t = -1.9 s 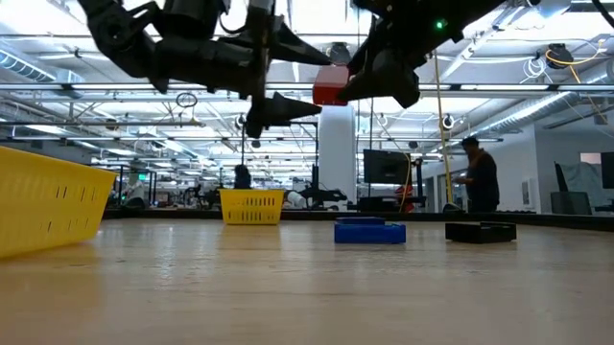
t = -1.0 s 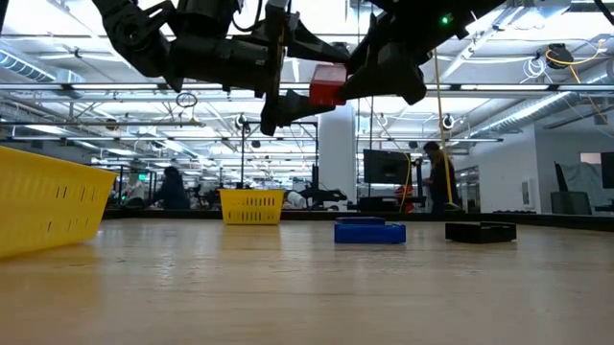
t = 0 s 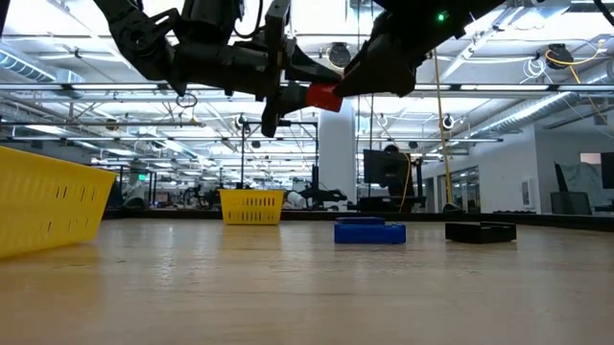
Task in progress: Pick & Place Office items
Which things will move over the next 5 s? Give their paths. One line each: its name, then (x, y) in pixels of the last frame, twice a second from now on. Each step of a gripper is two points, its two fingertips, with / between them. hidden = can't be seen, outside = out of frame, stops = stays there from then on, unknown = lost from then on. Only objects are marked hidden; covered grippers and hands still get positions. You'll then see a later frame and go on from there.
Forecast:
red box: (324, 96) (319, 102) (283, 134) (266, 157) (249, 180) (250, 184) (251, 188) stops
black box: (481, 232) (481, 232) (481, 232) (481, 232) (481, 232) (481, 232) (481, 232) (480, 232) (461, 212) (390, 118) (371, 76)
robot's left gripper: (336, 96)/(340, 81) (329, 101)/(333, 89) (290, 135)/(296, 126) (257, 166)/(265, 158) (247, 177)/(258, 168) (252, 167)/(263, 158) (263, 138)/(273, 121) (265, 134)/(274, 119) (267, 132)/(274, 120) (274, 121)/(284, 98) (297, 75)/(304, 33)
robot's right gripper: (342, 92)/(351, 75) (346, 92)/(351, 86) (390, 52)/(385, 65) (396, 53)/(393, 68) (394, 55)/(392, 69) (426, 95)/(413, 100) (495, 193)/(465, 185) (504, 235)/(471, 225) (492, 225)/(473, 220) (389, 114)/(386, 105) (378, 85)/(379, 74)

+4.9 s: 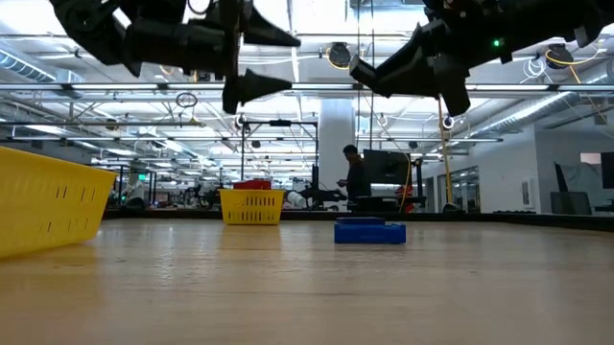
black box: (370, 76) (372, 77) (373, 78) (374, 82) (353, 70) (333, 57) hidden hidden hidden hidden hidden
robot's left gripper: (293, 85)/(301, 44) (318, 78)/(334, 41) (361, 91)/(383, 57) (365, 87)/(380, 65) (369, 84)/(373, 78) (338, 61)/(342, 56) (228, 36)/(226, 25) outside outside outside (125, 9)/outside
robot's right gripper: (378, 85)/(379, 74) (380, 85)/(382, 74) (381, 87)/(383, 75) (382, 88)/(383, 76) (378, 86)/(381, 76) (396, 46)/(399, 44) (414, 27)/(415, 31) (412, 25)/(413, 29) (412, 26)/(414, 30) (407, 38)/(410, 43) (381, 157)/(383, 159)

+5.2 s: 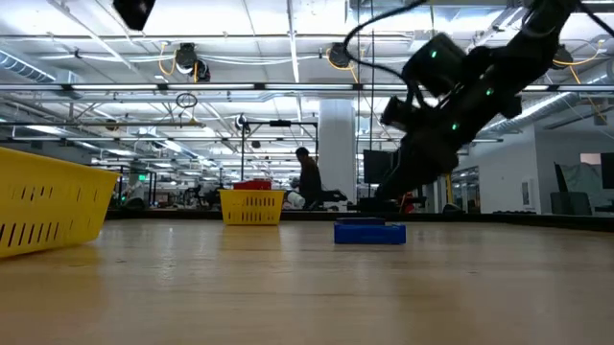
dark blue box: (361, 224) (361, 224) (359, 225) (362, 206) (364, 122) (365, 77) (362, 84) stops
robot's left gripper: outside outside (245, 44)/(249, 23) (248, 43)/(251, 25) (248, 43)/(251, 26) (258, 99)/(274, 70) (297, 111)/(312, 64) (344, 96)/(358, 42) (354, 92)/(365, 46) (356, 82)/(363, 54) (357, 77)/(361, 65)
robot's right gripper: (380, 193)/(379, 190) (376, 225)/(373, 222) (377, 227)/(374, 226) (377, 204)/(373, 207) (383, 103)/(373, 113) (380, 88)/(372, 91) (375, 94)/(372, 91) (374, 91)/(371, 88) stops

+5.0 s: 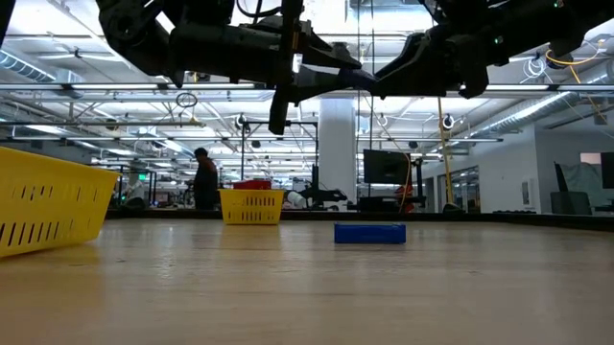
dark blue box: (360, 80) (341, 62) (248, 57) (87, 50) (19, 80) (11, 137) hidden hidden hidden hidden hidden
bright blue box: (369, 234) (369, 234) (369, 234) (369, 234) (369, 234) (369, 234) (366, 234) (362, 235) (358, 223) (347, 163) (335, 110)
robot's left gripper: (357, 77)/(361, 65) (340, 65)/(343, 57) (251, 44)/(249, 31) (68, 12)/outside outside outside (13, 97)/outside (79, 46)/outside (140, 50)/(122, 16) (163, 60)/(152, 32) (209, 112)/(215, 68)
robot's right gripper: (374, 90)/(371, 86) (384, 79)/(382, 82) (394, 68)/(392, 73) (393, 68)/(392, 74) (394, 71)/(392, 77) (393, 66)/(389, 74) (386, 158)/(374, 161) (403, 233)/(387, 226) (389, 243)/(383, 236) (376, 184)/(372, 176) (352, 116)/(352, 108)

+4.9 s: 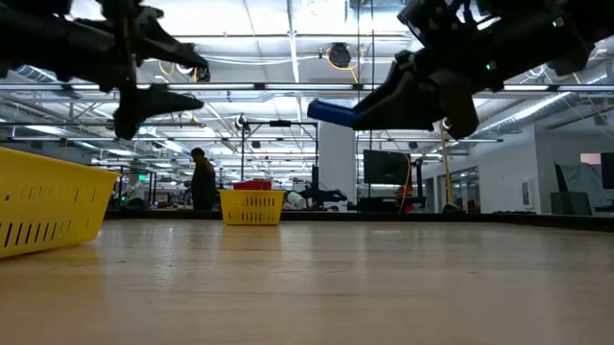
bright blue box: (339, 115) (323, 91) (318, 80) (317, 80) (315, 75) (313, 70) (110, 68) (18, 93) (8, 120) hidden hidden
robot's left gripper: (202, 102)/(205, 63) (237, 117)/(244, 65) (298, 91)/(309, 35) (310, 94)/(320, 34) (312, 85)/(317, 55) (311, 68)/(312, 58) (176, 54)/(171, 40) outside outside (123, 57)/(92, 27) (149, 86)/(131, 70)
robot's right gripper: (357, 121)/(356, 113) (343, 99)/(343, 92) (338, 90)/(339, 84) (339, 91)/(339, 84) (339, 91)/(339, 84) (343, 81)/(344, 75) (396, 56)/(396, 59) (419, 68)/(420, 73) (428, 78)/(428, 87) (455, 68)/(451, 74) (483, 65)/(475, 74)

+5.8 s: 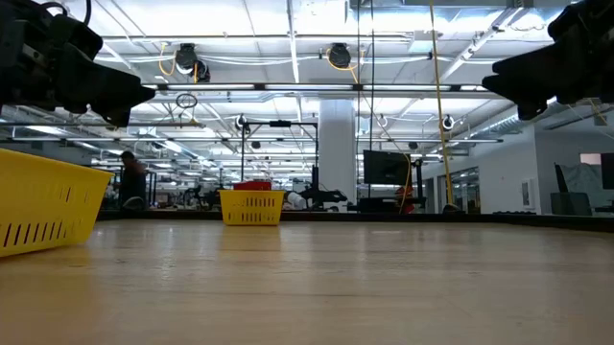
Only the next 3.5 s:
robot's left gripper: (152, 95)/(137, 84) (153, 85)/(133, 70) stops
robot's right gripper: (494, 87)/(485, 96) (510, 84)/(493, 94) stops

